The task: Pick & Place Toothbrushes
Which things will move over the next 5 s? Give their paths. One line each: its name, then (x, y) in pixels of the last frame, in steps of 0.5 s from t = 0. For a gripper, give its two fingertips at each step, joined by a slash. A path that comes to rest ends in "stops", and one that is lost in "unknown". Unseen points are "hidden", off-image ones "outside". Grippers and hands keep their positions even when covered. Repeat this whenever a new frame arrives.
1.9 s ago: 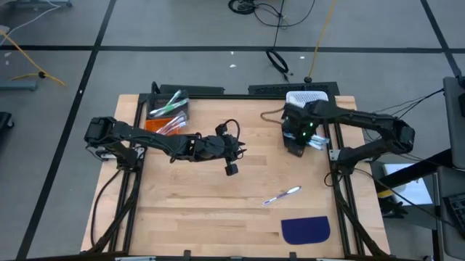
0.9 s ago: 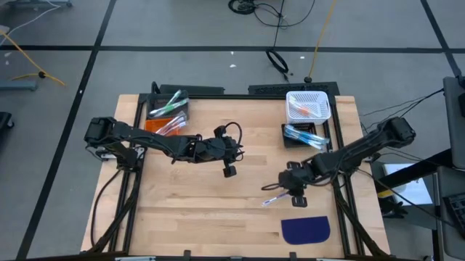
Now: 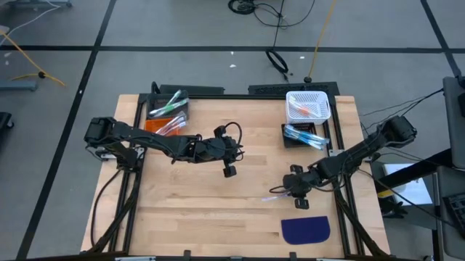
purple and white wrapped toothbrush: (281, 195) (277, 188) (270, 158) (268, 147) (268, 147) (266, 146) (264, 144) (263, 146) (264, 147) (233, 137) (190, 123)
robot's left gripper: (243, 146)/(244, 151) (243, 146)/(245, 151) (246, 144)/(248, 150) (252, 140)/(254, 145) (256, 140)/(258, 145) (260, 139)/(262, 144) (260, 137)/(262, 142) (262, 140)/(263, 143) (262, 142)/(262, 143) (249, 136)/(249, 136) (210, 122)/(210, 122)
robot's right gripper: (289, 196)/(289, 193) (284, 189)/(284, 189) (278, 158)/(278, 158) (273, 148)/(273, 148) (271, 147)/(271, 147) (268, 148)/(268, 148) (268, 148)/(268, 148) (266, 149)/(266, 149) (266, 149)/(266, 149) (266, 147)/(269, 142) (267, 148)/(269, 143)

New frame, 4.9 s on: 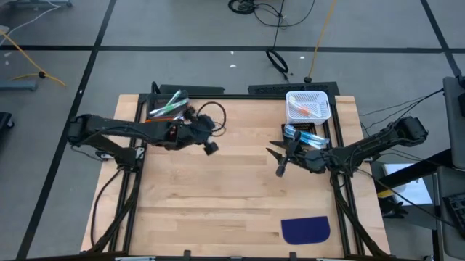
purple and white wrapped toothbrush: (190, 123) hidden hidden hidden hidden hidden (169, 128) stops
robot's left gripper: (218, 124)/(218, 124) (186, 117)/(186, 117) (171, 121)/(171, 121) (165, 124)/(165, 124) (164, 124)/(169, 127) (167, 118)/(174, 124) (181, 126)/(186, 132) (194, 143)/(196, 150) (192, 150)/(194, 156) (190, 146)/(192, 152) (181, 130)/(183, 135)
robot's right gripper: (266, 148)/(269, 143) (267, 148)/(269, 143) (267, 148)/(269, 143) (267, 148)/(269, 143) (267, 148)/(269, 143) (267, 148)/(269, 143) (273, 145)/(275, 140) (288, 144)/(290, 139) (287, 145)/(288, 140) (293, 140)/(295, 136) (306, 129)/(308, 124)

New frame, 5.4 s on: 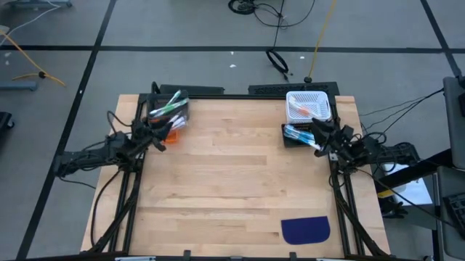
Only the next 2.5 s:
robot's right gripper: (306, 126)/(308, 122) (293, 139)/(296, 135) stops

